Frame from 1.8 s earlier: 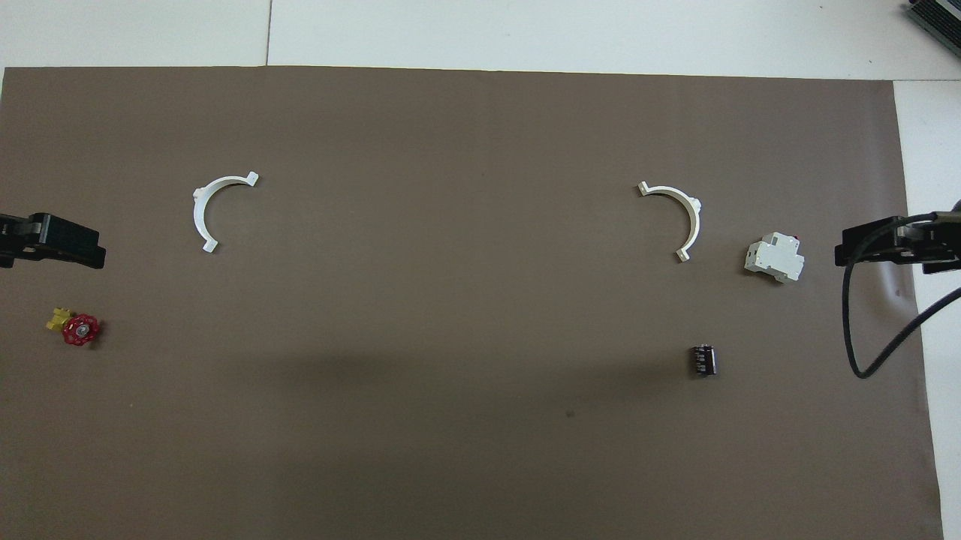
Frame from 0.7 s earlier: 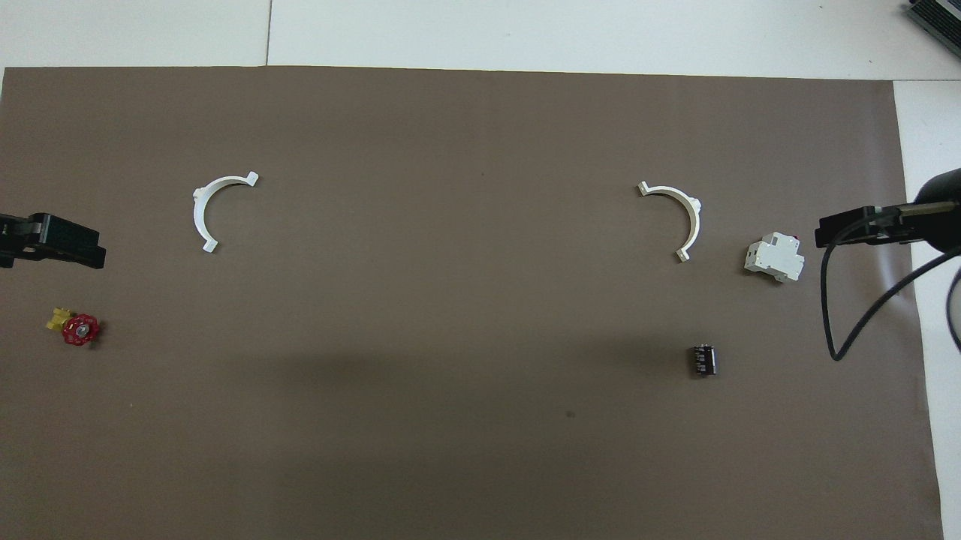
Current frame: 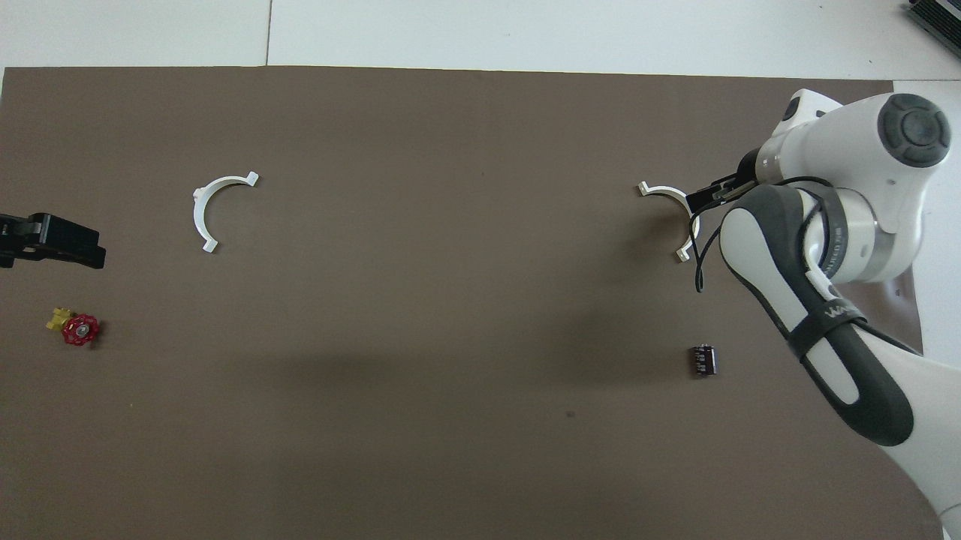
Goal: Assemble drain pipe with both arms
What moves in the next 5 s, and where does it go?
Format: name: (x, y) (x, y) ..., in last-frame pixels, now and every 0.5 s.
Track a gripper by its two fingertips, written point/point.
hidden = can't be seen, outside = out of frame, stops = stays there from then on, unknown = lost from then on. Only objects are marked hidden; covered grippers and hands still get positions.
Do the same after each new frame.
white half-ring pipe clamp: (673, 220) (673, 220) (671, 223) (652, 220) (587, 224) (512, 249) (501, 266) (500, 273) stops
robot's right gripper: (742, 179)/(692, 201) (711, 190)/(674, 215) (701, 198)/(675, 216) (689, 202)/(680, 207) (609, 211)/(598, 214) (531, 248)/(519, 249) (523, 264)/(512, 265) (523, 268)/(512, 269) (530, 269)/(504, 272) (558, 246)/(503, 249) (675, 206)/(612, 196)

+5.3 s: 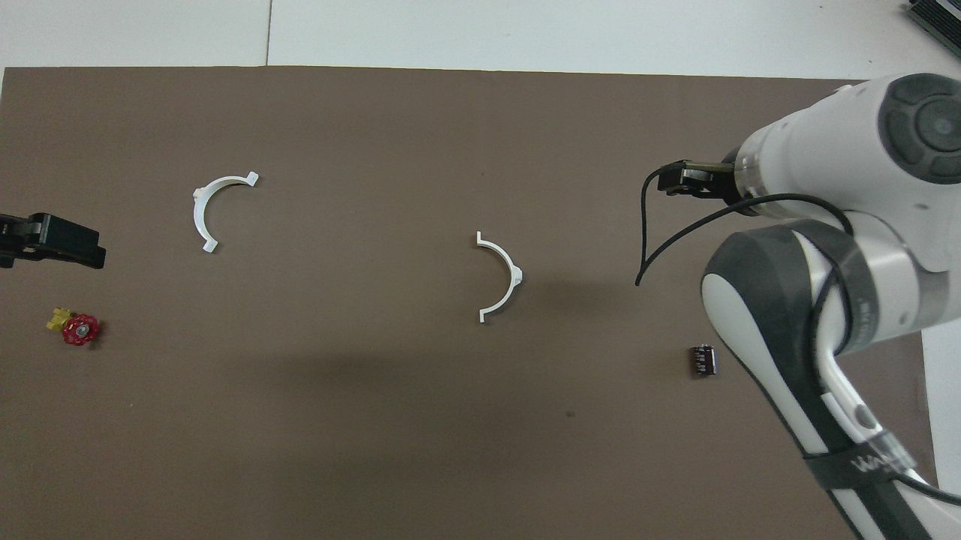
white half-ring pipe clamp: (222, 210) (222, 210) (222, 210) (222, 210) (222, 210) (222, 210) (222, 210) (222, 210) (222, 210) (221, 200) (238, 199)
robot's left gripper: (93, 257)/(6, 257) (93, 257)/(6, 257) (98, 260)/(11, 260) (104, 250)/(27, 249) (148, 216)/(82, 210) (180, 196)/(126, 188) (213, 190)/(167, 181) (215, 189)/(172, 178) (216, 191)/(183, 181) (206, 192)/(196, 188) (219, 186)/(208, 183)
robot's right gripper: (747, 197)/(678, 187) (897, 236)/(810, 227) (898, 248)/(813, 241) (931, 260)/(845, 251) (927, 259)/(840, 252) (921, 260)/(835, 253) stops

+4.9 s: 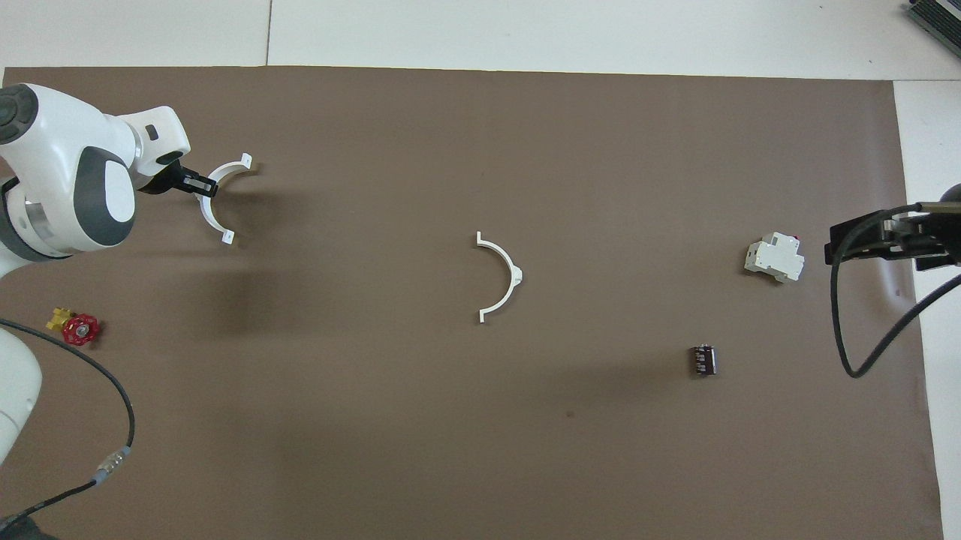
white half-ring pipe clamp: (224, 198) (293, 201) (376, 229) (430, 255) (442, 266) (448, 272) stops
robot's left gripper: (211, 187)/(200, 184) (280, 192)/(270, 189) (373, 219)/(362, 217) (422, 247)/(411, 245) (430, 259)/(419, 257) (436, 264)/(425, 262) (441, 269)/(430, 266) stops

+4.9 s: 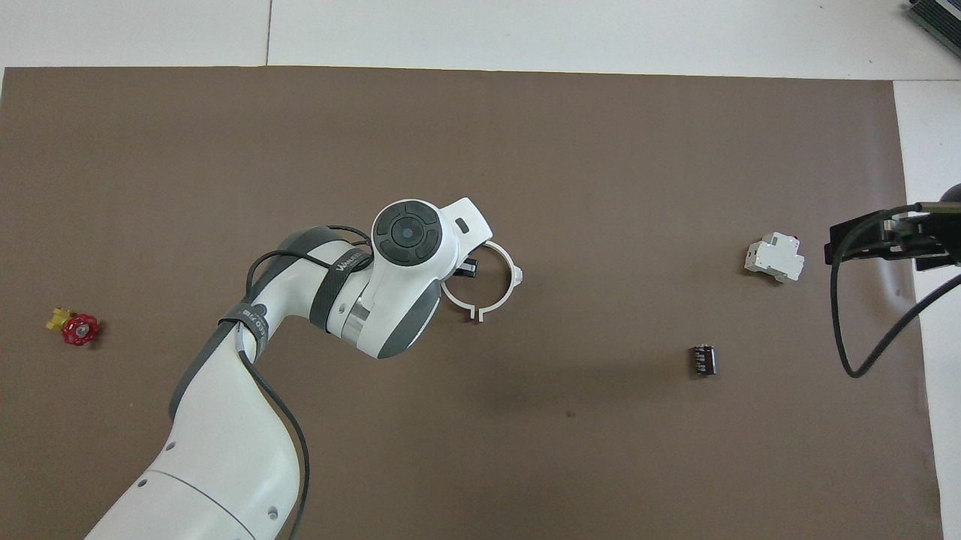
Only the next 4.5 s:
robot's left gripper: (444, 265)/(432, 263) (444, 265)/(432, 263) (444, 265)/(432, 264) (444, 265)/(433, 263) (448, 264)/(431, 262) (459, 265)/(420, 259) (459, 264)/(420, 258) (410, 248)/(351, 246) (277, 233)/(213, 231) (146, 236)/(74, 229)

